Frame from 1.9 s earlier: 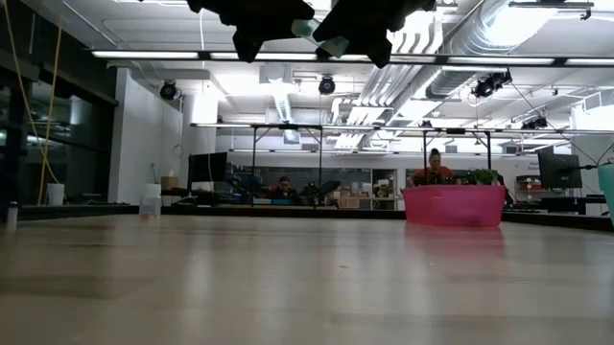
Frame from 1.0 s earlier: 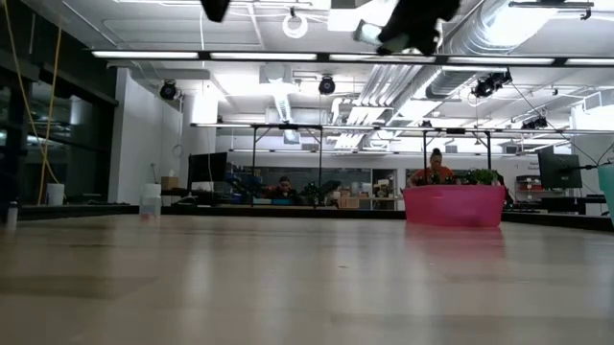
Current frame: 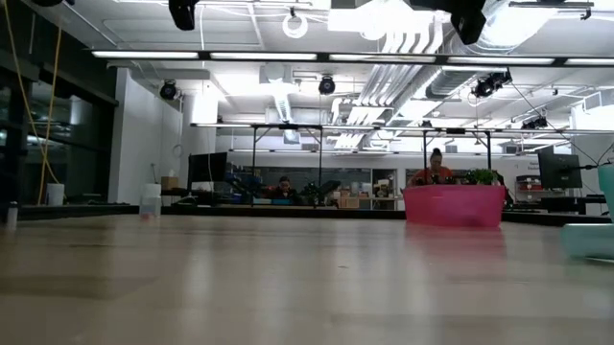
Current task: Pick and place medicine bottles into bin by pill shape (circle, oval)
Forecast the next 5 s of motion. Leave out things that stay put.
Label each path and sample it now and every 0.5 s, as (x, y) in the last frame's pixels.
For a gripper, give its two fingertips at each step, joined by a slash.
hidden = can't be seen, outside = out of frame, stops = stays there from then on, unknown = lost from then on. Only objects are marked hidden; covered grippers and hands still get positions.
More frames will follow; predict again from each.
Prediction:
light teal medicine bottle: (610, 241) (610, 241) (610, 241) (610, 241) (610, 241) (601, 238) (554, 218) (497, 178) (424, 107) (390, 51) (386, 26)
robot's right gripper: outside/(410, 0) outside (580, 73)/(501, 102) (574, 137)/(548, 156) (599, 212)/(595, 207) (604, 259)/(610, 251) (571, 244)/(570, 243) (436, 175)/(436, 177) (375, 92)/(376, 98) (379, 20)/(379, 31) (376, 6)/(375, 18)

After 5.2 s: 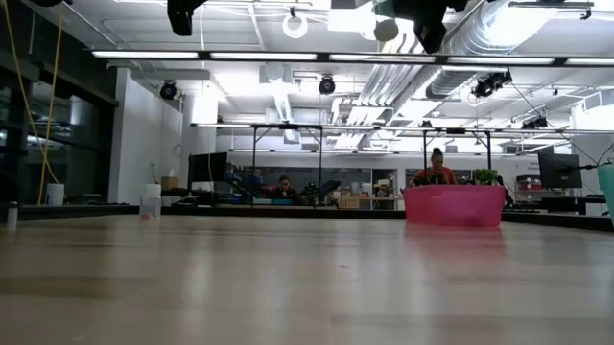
robot's left gripper: outside outside outside outside outside outside outside outside outside outside (220, 42)/(232, 25)
robot's right gripper: outside/(375, 9) outside outside outside outside outside outside (440, 20)/(441, 56) outside/(383, 1) outside/(383, 1) outside/(384, 7)

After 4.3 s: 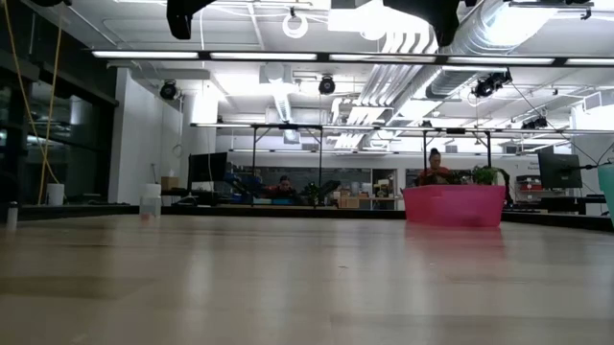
clear bottle with red pills: (151, 201) (151, 201) (151, 201) (151, 201) (151, 201) (152, 201) (154, 202) (216, 134) (280, 69) (299, 50) (309, 41)
robot's left gripper: outside (235, 1)/outside (181, 95)/(200, 90) (160, 147)/(180, 149) (133, 185)/(156, 187) (140, 191)/(164, 191) (151, 190)/(164, 190) (206, 156)/(217, 151) (279, 59)/(284, 47) (302, 32)/(306, 19) (308, 32)/(313, 18)
robot's right gripper: outside/(383, 1) outside/(383, 1) outside/(384, 17) (380, 6)/(386, 36) (376, 20)/(383, 47) (376, 22)/(382, 48) (377, 25)/(383, 51) (375, 21)/(381, 48) (357, 22)/(362, 47) (331, 40)/(336, 58) (311, 31)/(318, 52)

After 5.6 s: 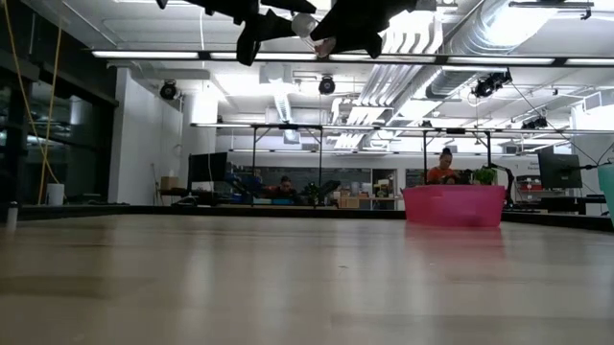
clear bottle with red pills: (314, 34) (379, 65) (417, 76) (425, 77) (449, 170) hidden hidden hidden hidden hidden hidden
robot's left gripper: (309, 31)/(313, 17) (276, 30)/(281, 9) outside outside outside outside outside outside (277, 21)/outside (145, 110)/(164, 94) outside/(25, 146)
robot's right gripper: (315, 40)/(318, 50) (391, 78)/(391, 84) (417, 67)/(420, 77) (419, 78)/(425, 87) (447, 176)/(458, 178) (437, 198)/(455, 201) (394, 103)/(404, 121) (390, 10)/(384, 34) (388, 11)/(384, 36) stops

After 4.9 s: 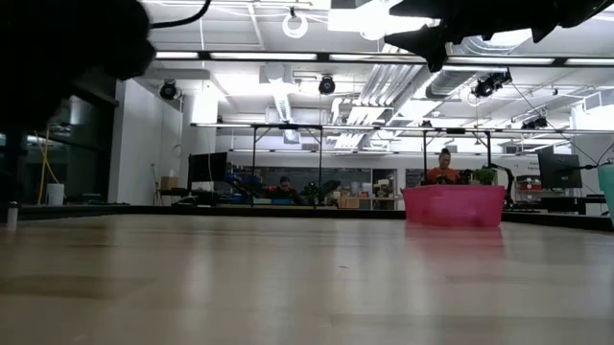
amber medicine bottle: hidden hidden hidden hidden (254, 101) (319, 81) (346, 72) (346, 72) (347, 72) (351, 74) (371, 58)
robot's left gripper: (31, 142)/(61, 138) outside outside outside (246, 104)/(253, 93) (313, 92)/(318, 81) (337, 73)/(342, 62) (336, 74)/(341, 64) (336, 74)/(342, 63) (341, 69)/(348, 55) (321, 8)/outside
robot's right gripper: (388, 14)/(384, 39) (388, 16)/(385, 41) (388, 16)/(385, 41) (388, 16)/(385, 42) (390, 4)/(383, 36) (354, 52)/(354, 74) (351, 64)/(351, 85) (351, 71)/(351, 84) (351, 74)/(351, 82) (353, 78)/(353, 84) (382, 74)/(381, 80)

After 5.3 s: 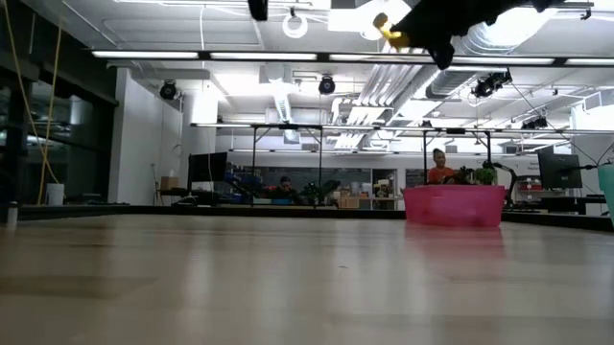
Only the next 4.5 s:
amber medicine bottle: (391, 31) (393, 18) (473, 23) hidden hidden hidden hidden hidden hidden hidden
robot's left gripper: outside outside outside outside outside outside outside (298, 6)/outside (300, 10)/outside (282, 0)/outside
robot's right gripper: (391, 35)/(391, 44) (391, 12)/(390, 23) (429, 18)/(426, 31) outside outside outside outside (495, 23)/(488, 55) outside/(401, 23) (364, 2)/(367, 25)

